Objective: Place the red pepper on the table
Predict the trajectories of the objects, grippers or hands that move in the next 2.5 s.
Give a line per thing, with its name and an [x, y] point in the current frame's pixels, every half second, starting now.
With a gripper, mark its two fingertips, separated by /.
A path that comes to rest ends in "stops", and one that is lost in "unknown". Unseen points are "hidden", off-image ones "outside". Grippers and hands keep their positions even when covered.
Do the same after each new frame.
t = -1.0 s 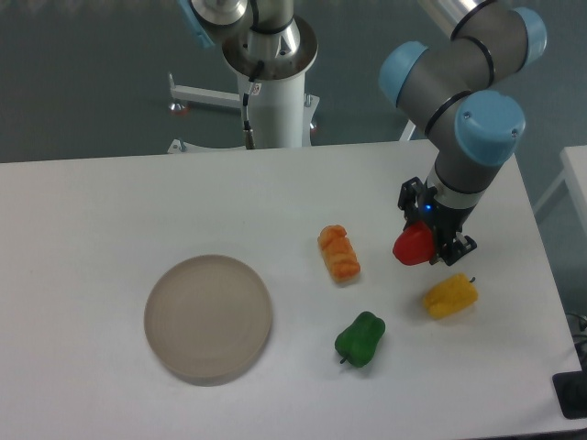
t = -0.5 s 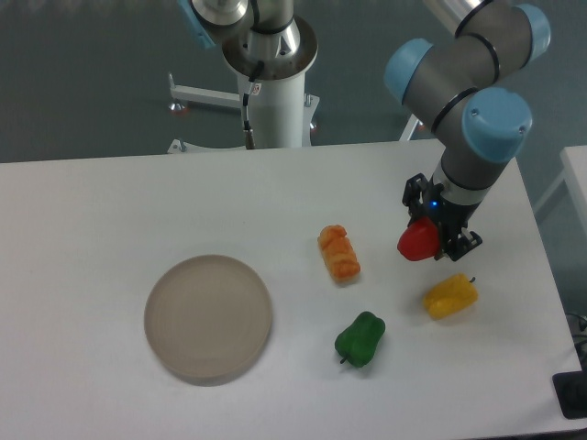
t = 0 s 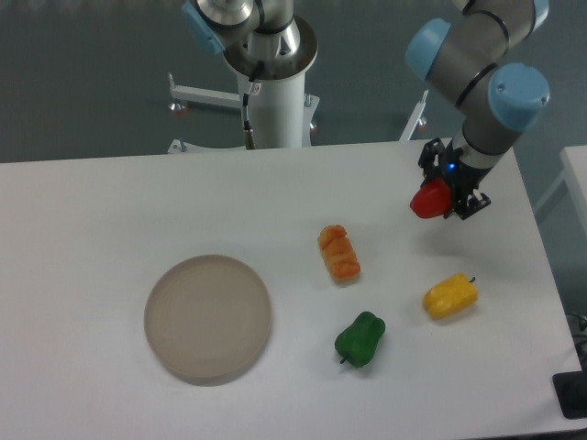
red pepper: [431, 199] [413, 200] [413, 197] [413, 202] [414, 203] hidden
gripper: [438, 202]/[433, 195] [418, 205]/[413, 199] [430, 217]/[405, 182] [446, 220]/[415, 184] [428, 265]/[394, 225] [422, 269]/[389, 229]

